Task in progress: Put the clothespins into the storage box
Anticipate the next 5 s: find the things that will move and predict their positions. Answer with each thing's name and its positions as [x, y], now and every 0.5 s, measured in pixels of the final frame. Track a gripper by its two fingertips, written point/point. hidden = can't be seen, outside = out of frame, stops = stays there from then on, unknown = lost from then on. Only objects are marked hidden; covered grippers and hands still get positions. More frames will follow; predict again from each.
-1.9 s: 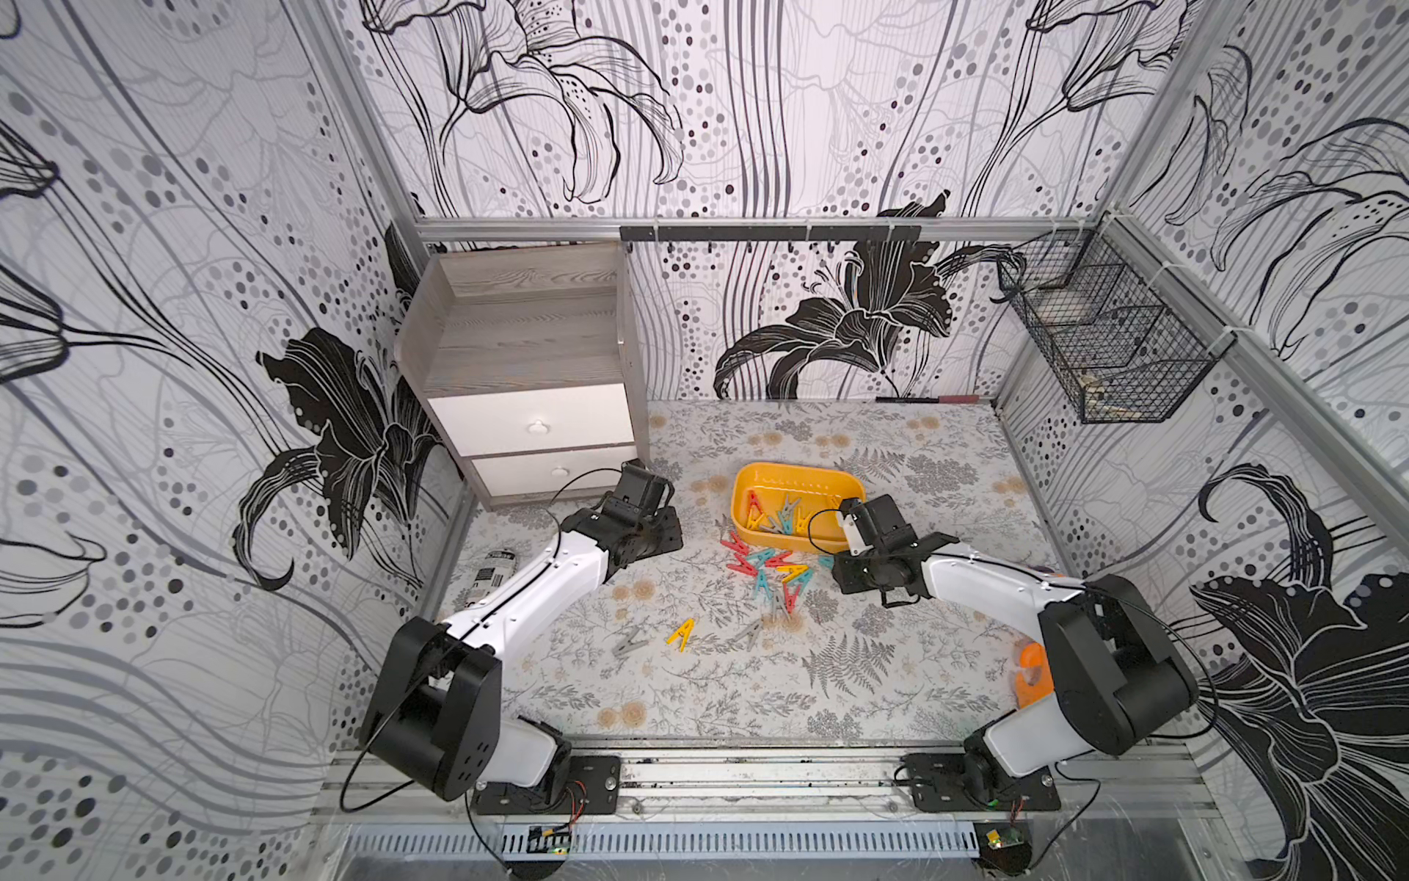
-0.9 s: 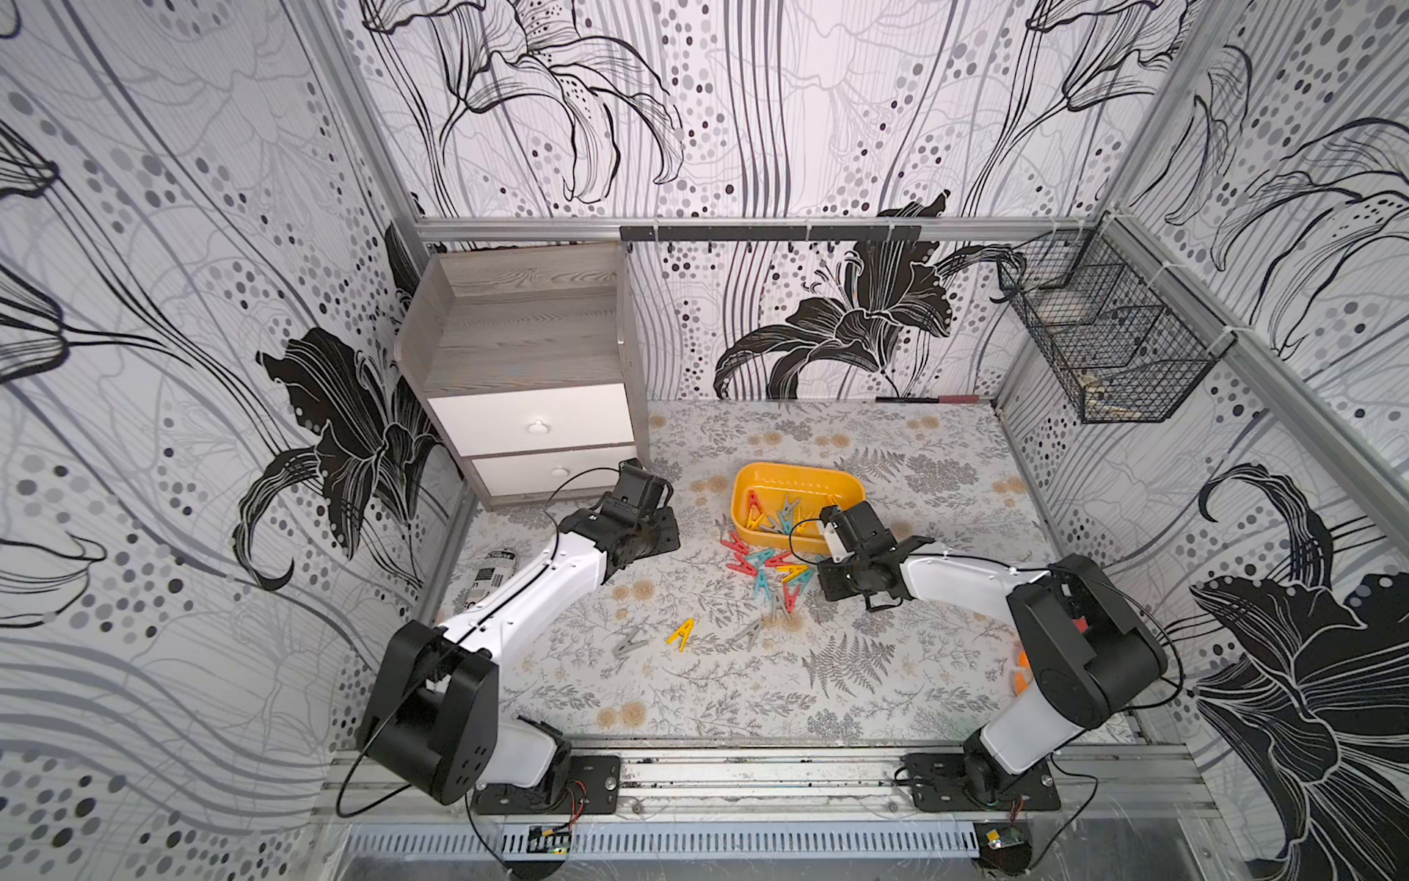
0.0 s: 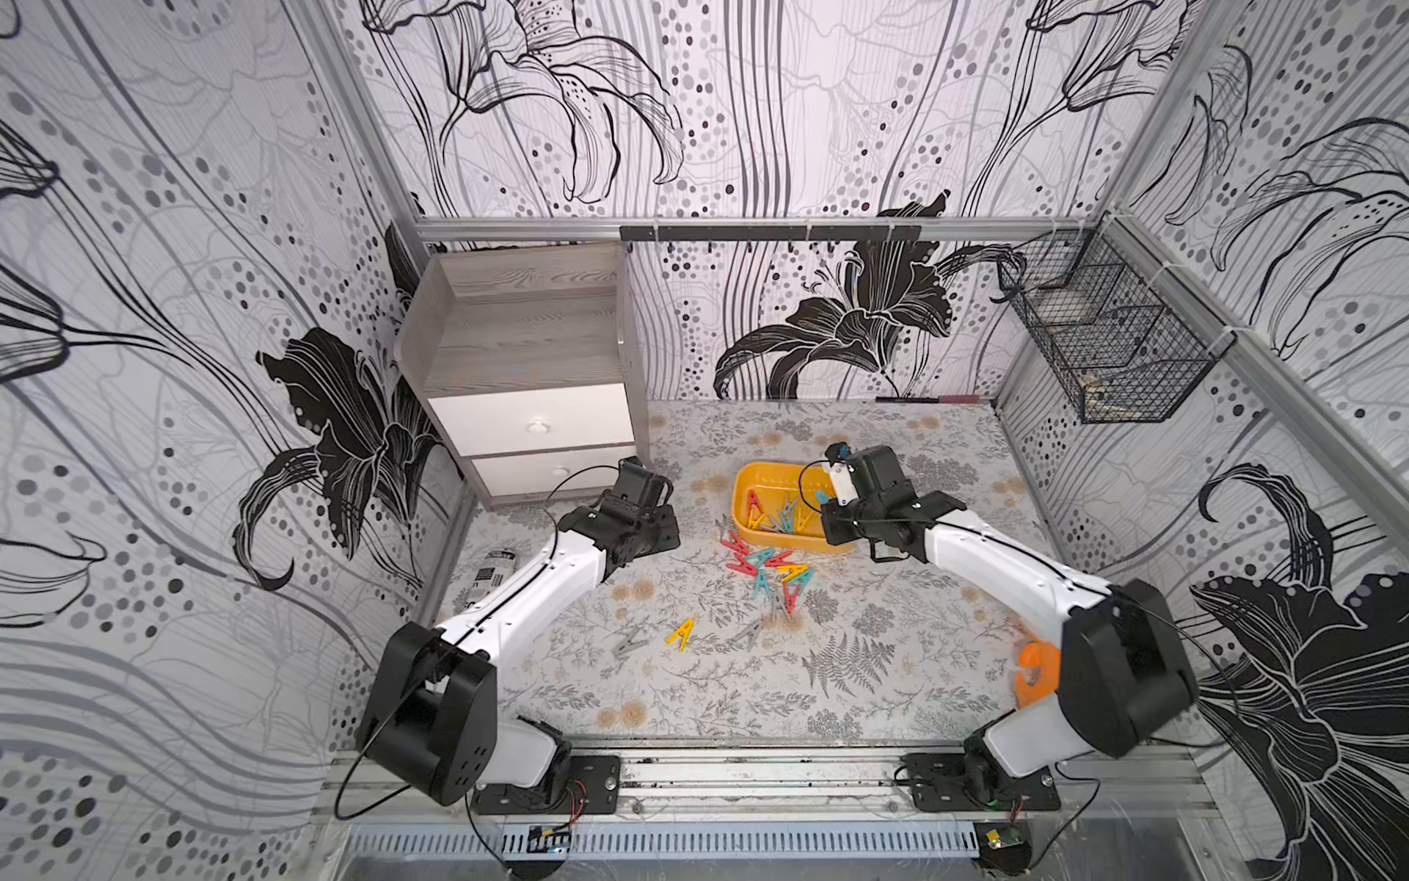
robot's right gripper: [825, 517]/[827, 516] [815, 505]/[817, 505] [814, 511]/[825, 510] [824, 540]/[845, 537] [805, 593]/[826, 592] [802, 593]/[817, 592] [811, 591]/[822, 590] [805, 582]/[815, 582] [825, 579]/[829, 579] [819, 490]/[822, 489] [808, 508]/[815, 507]

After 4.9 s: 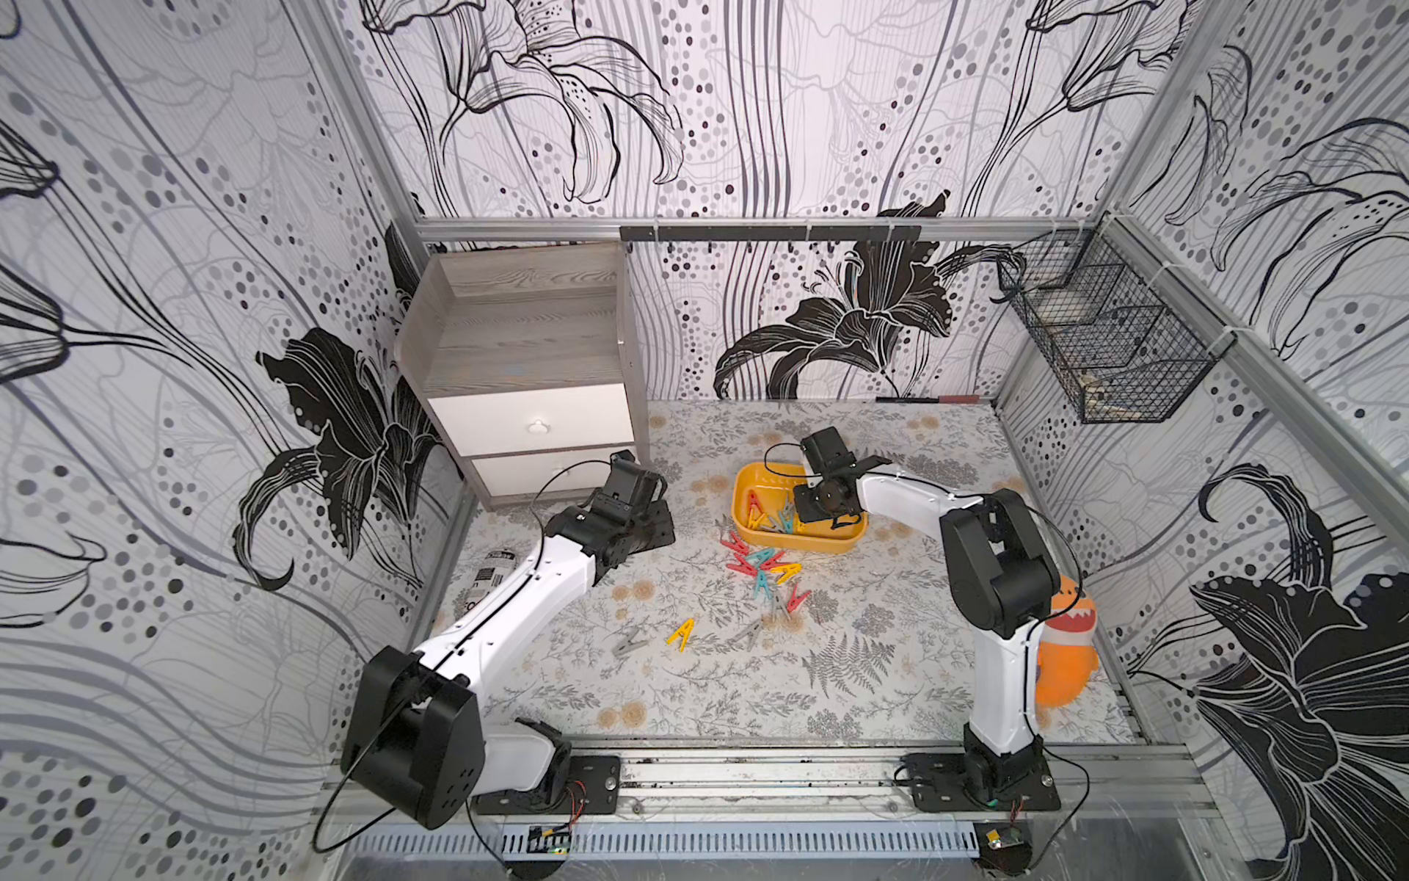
robot's right gripper: [809, 507]/[814, 506] [815, 489]/[827, 488] [825, 585]/[843, 585] [802, 597]/[818, 599] [799, 592]/[811, 593] [813, 591]/[816, 591] [816, 580]/[821, 580] [803, 576]/[818, 575] [803, 589]/[817, 588] [808, 584]/[810, 583] [783, 487]/[785, 486]

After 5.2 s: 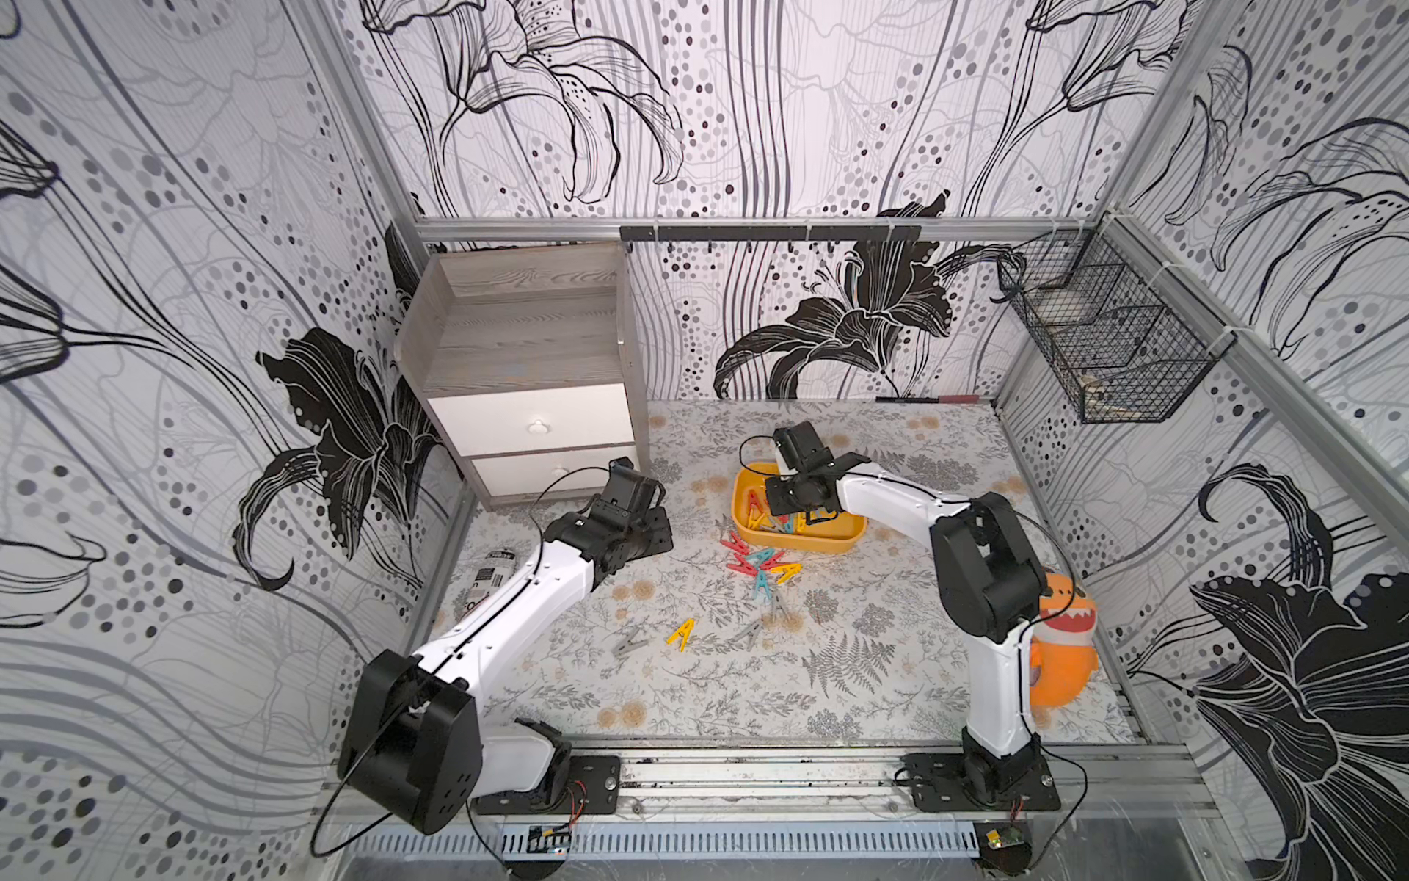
robot's left gripper: [644, 534]/[667, 529] [661, 568]/[683, 566] [622, 620]/[648, 616] [625, 629]/[651, 624] [634, 638]/[652, 636] [641, 638]/[650, 637] [654, 626]/[654, 626] [641, 625]/[660, 622] [642, 647]/[654, 645] [670, 595]/[671, 595] [757, 506]/[759, 505]
robot's right gripper: [779, 497]/[781, 497] [777, 494]/[790, 493] [799, 488]/[817, 487] [798, 493]/[816, 491] [798, 495]/[815, 493] [800, 502]/[817, 501] [803, 505]/[820, 504] [803, 506]/[820, 505] [803, 506]/[820, 505] [805, 504]/[823, 503] [819, 518]/[838, 517]

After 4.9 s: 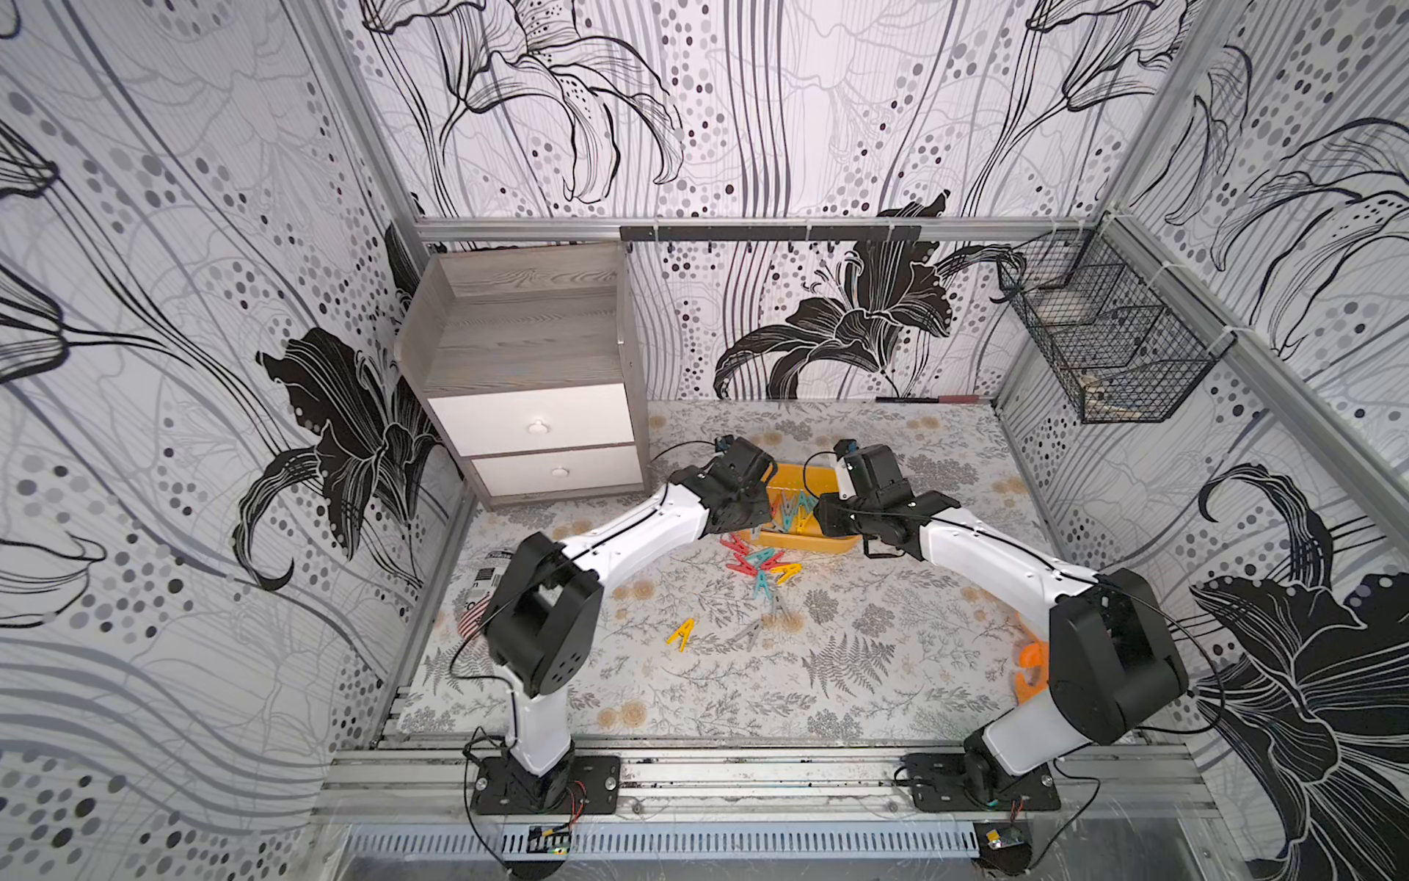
yellow clothespin: [683, 632] [683, 632] [683, 632] [683, 632] [683, 632] hidden hidden hidden hidden [764, 515] [764, 515]
robot's left gripper: [749, 510]/[750, 510] [761, 508]/[764, 507] [754, 502]/[766, 500] [672, 592]/[695, 591] [650, 645]/[677, 642] [667, 641]/[687, 639] [692, 633]/[695, 633] [775, 518]/[778, 518] [760, 521]/[765, 521] [735, 473]/[750, 470] [667, 547]/[685, 544]
robot's right gripper: [816, 512]/[834, 511] [823, 526]/[842, 525] [803, 544]/[822, 541] [813, 556]/[834, 554] [807, 552]/[828, 549] [808, 551]/[829, 549] [812, 561]/[833, 558] [818, 562]/[840, 559] [827, 562]/[849, 560] [811, 572]/[829, 569] [785, 612]/[801, 607]

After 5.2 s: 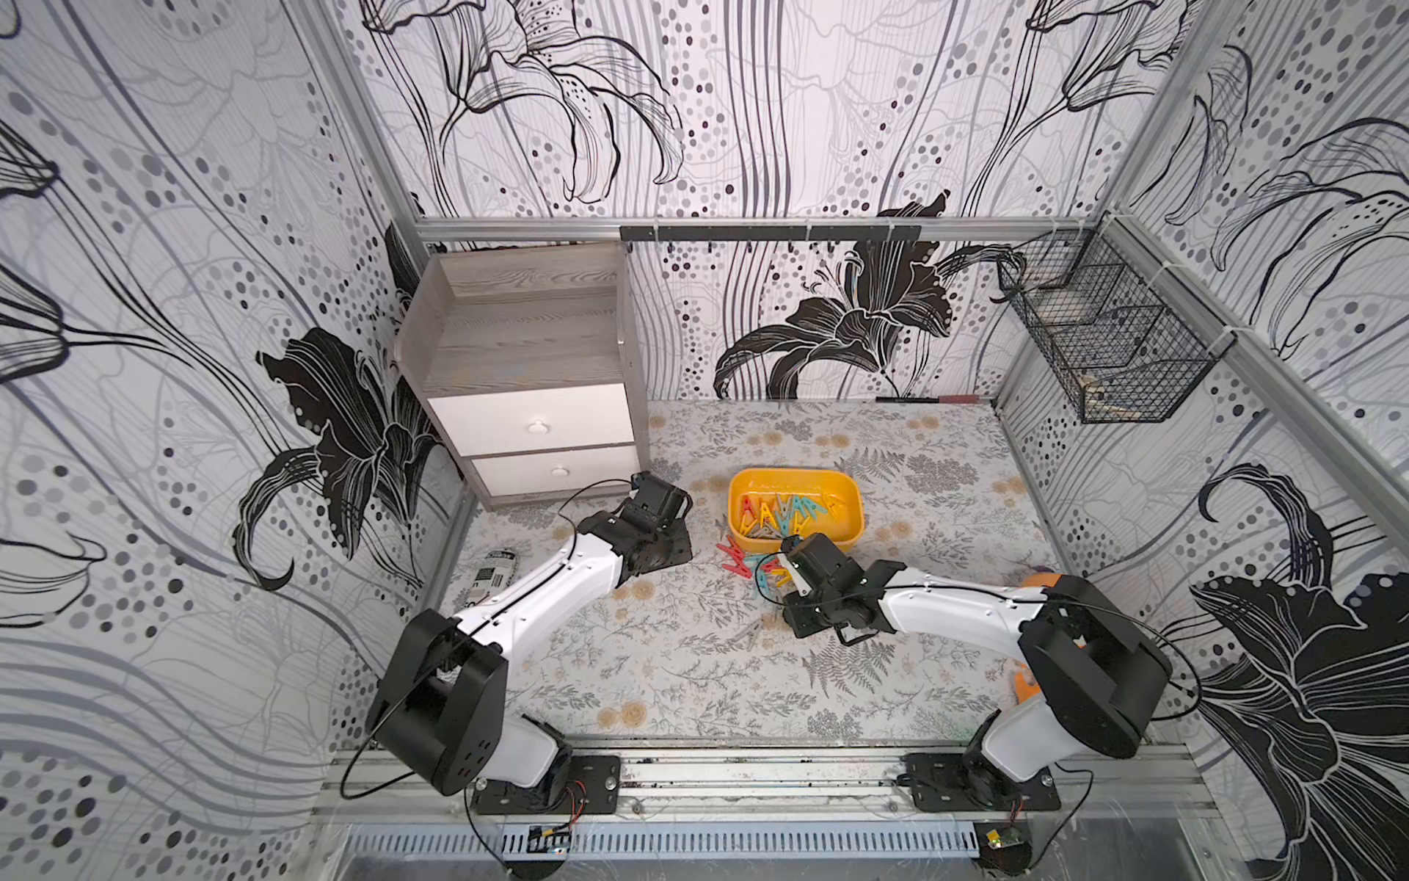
gray clothespin: [773, 621] [773, 621] [777, 619] hidden hidden hidden [804, 518] stops
robot's left gripper: [663, 549]/[681, 545] [661, 547]/[679, 543] [660, 546]/[678, 542] [662, 546]/[680, 542] [661, 543]/[679, 539] [661, 543]/[679, 539] [702, 547]/[717, 545] [717, 563]/[731, 561] stops
robot's right gripper: [785, 618]/[799, 613] [784, 613]/[790, 612] [785, 580]/[787, 580] [812, 496]/[814, 495] [813, 509]/[815, 508] [809, 508]/[819, 507] [819, 483]/[833, 481] [825, 512]/[839, 511] stops

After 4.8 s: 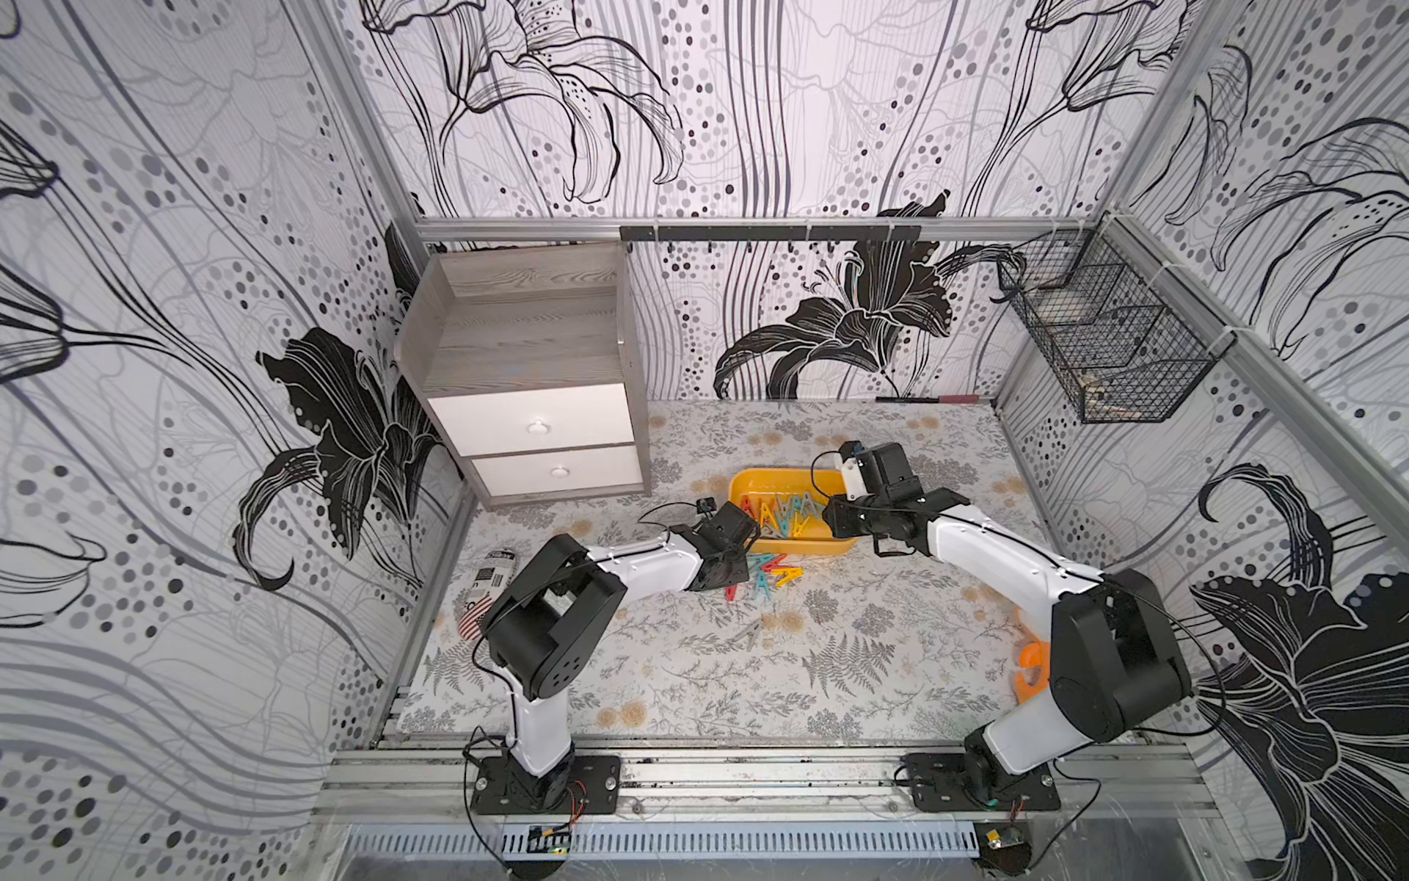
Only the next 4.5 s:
red clothespin: [731, 586] [747, 540] [764, 529] [753, 520] stops
red clothespin: hidden [731, 551] [731, 551] [731, 551] [731, 551] [731, 551] [731, 551] [731, 551] hidden [735, 584]
robot's left gripper: [724, 570]/[726, 570] [746, 508]/[748, 507] [752, 507]/[754, 507] [739, 499]/[742, 499] [740, 500]/[752, 500] [682, 494]/[701, 490] [694, 538]/[712, 534] [706, 544]/[722, 541] [711, 550]/[726, 547] [721, 562]/[729, 561]

